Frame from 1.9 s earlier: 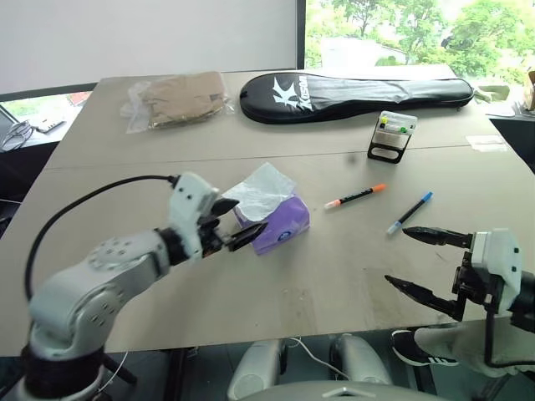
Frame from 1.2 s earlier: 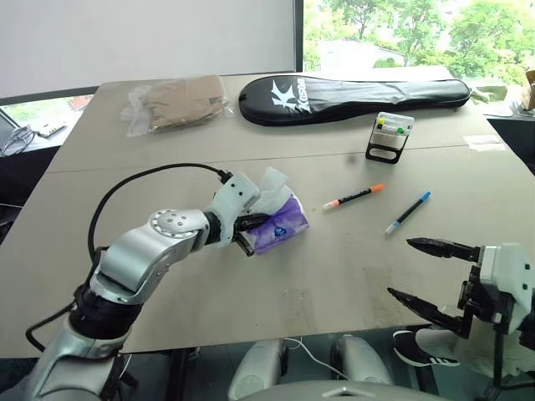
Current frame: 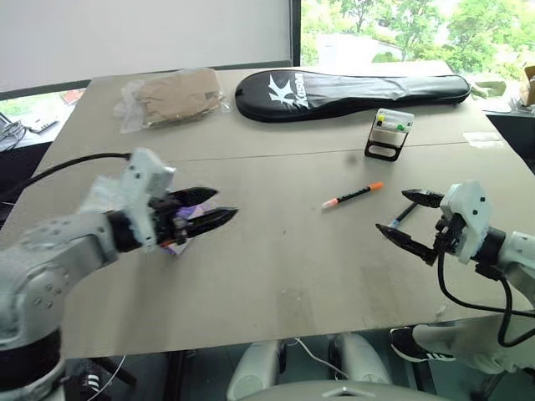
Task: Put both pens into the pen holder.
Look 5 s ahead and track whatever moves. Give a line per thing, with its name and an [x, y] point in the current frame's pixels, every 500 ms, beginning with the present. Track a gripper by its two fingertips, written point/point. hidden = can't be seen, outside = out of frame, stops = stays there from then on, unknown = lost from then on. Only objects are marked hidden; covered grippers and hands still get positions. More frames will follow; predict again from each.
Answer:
purple tissue pack: [161, 219] [155, 220] [151, 219] [150, 219] [150, 218] [150, 217] [152, 217] [147, 220] [146, 220] [139, 223] [139, 223]
blue-capped pen: [407, 211] [403, 211] [401, 211] [425, 222] [438, 237] [451, 252] [445, 247] [405, 187] [386, 73] [388, 67] [374, 87]
orange-capped pen: [352, 195] [348, 193] [345, 192] [344, 191] [345, 191] [345, 190] [344, 191] [341, 191] [341, 191] [336, 190] [336, 190]
left gripper: [219, 191]/[239, 210] [245, 200]/[262, 222] [264, 212]/[279, 238] [273, 218]/[288, 245] [273, 223]/[289, 250] [274, 228]/[289, 255] [273, 229]/[289, 255] [271, 219]/[288, 244] [275, 180]/[296, 204] [277, 170]/[298, 194] [278, 160]/[302, 182]
right gripper: [401, 192]/[375, 224] [407, 194]/[389, 217] [411, 193]/[404, 207] [417, 201]/[419, 209] [421, 216]/[420, 225] [426, 231]/[420, 241] [426, 229]/[421, 238] [398, 172]/[393, 177] [392, 61]/[383, 63] [395, 54]/[385, 56] [380, 74]/[370, 76]

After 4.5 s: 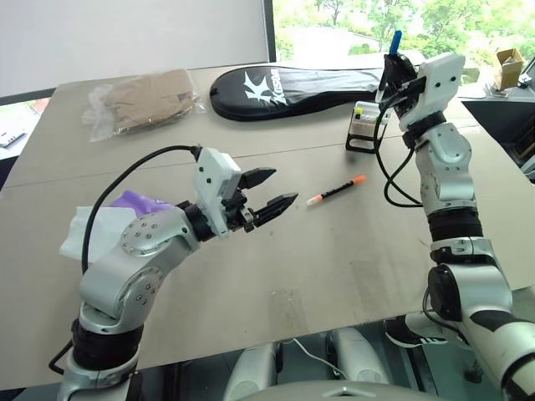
blue-capped pen: [388, 67] [374, 87] [361, 120] [364, 127] [363, 126] [359, 126] [363, 128] [364, 129] [362, 129] [353, 128] [352, 127]
left gripper: [277, 170]/[298, 194] [278, 160]/[302, 182] [274, 167]/[296, 188] [286, 187]/[304, 211] [272, 210]/[287, 232] [263, 205]/[281, 230] [258, 198]/[278, 222] [262, 197]/[282, 221] [263, 197]/[283, 221] [256, 203]/[275, 227] [249, 207]/[269, 231]
right gripper: [395, 54]/[385, 56] [380, 74]/[370, 76] [396, 69]/[362, 88] [383, 145]/[361, 175] [337, 167]/[332, 199] [324, 183]/[324, 206] [326, 183]/[324, 197] [341, 185]/[339, 198] [354, 185]/[352, 196] [334, 184]/[332, 196] [328, 184]/[326, 192]

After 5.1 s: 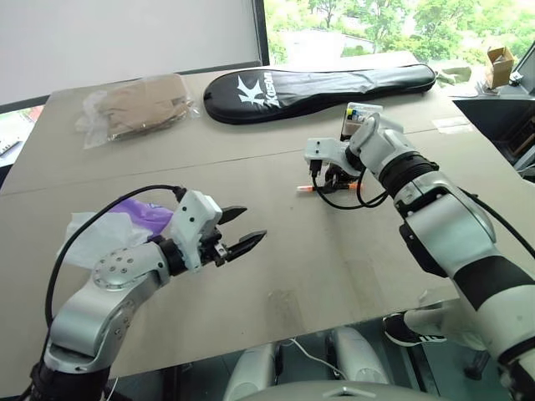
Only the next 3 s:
orange-capped pen: [330, 187] [325, 182] [360, 43] [371, 66] [372, 85] [368, 127] [375, 128]
left gripper: [247, 208]/[267, 231] [247, 211]/[268, 233] [256, 195]/[277, 217] [270, 170]/[293, 190] [267, 171]/[290, 191] [260, 173]/[285, 193] [259, 176]/[282, 195]
right gripper: [328, 184]/[326, 190] [322, 178]/[318, 184] [362, 37]/[354, 40] [374, 63]/[366, 65] [379, 70]/[366, 74] [393, 74]/[361, 87] [395, 120]/[364, 140]

